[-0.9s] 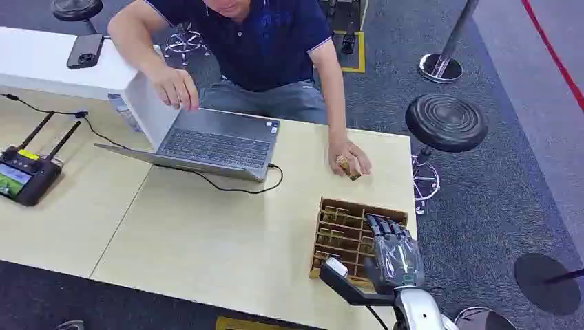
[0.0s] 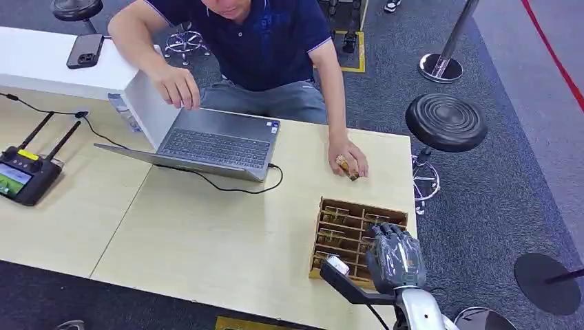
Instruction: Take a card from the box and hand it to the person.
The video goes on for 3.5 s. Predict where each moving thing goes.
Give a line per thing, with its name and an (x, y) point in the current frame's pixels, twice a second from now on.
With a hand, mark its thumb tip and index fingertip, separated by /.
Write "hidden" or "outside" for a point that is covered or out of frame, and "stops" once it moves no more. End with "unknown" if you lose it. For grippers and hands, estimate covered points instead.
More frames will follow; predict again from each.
gold patterned card: (371, 246) (371, 246) (371, 246) (372, 248) (378, 243) (365, 200) (322, 178) (307, 142)
gold patterned card: (348, 168) (348, 168) (348, 168) (345, 166) (339, 158) (345, 156) (330, 165) (310, 141)
human hand on the right: (341, 174)/(354, 176) (341, 174)/(354, 175) (341, 174)/(355, 175) (337, 175)/(349, 173) (332, 165)/(345, 167) (339, 160)/(340, 169) (320, 177)/(309, 188) (310, 153)/(301, 159)
robot hand: (370, 252)/(373, 227) (370, 250)/(369, 232) (370, 250)/(368, 241) (370, 251)/(368, 242) (373, 243)/(373, 233) (362, 201)/(364, 193) (329, 186)/(331, 174) (339, 182)/(332, 151)

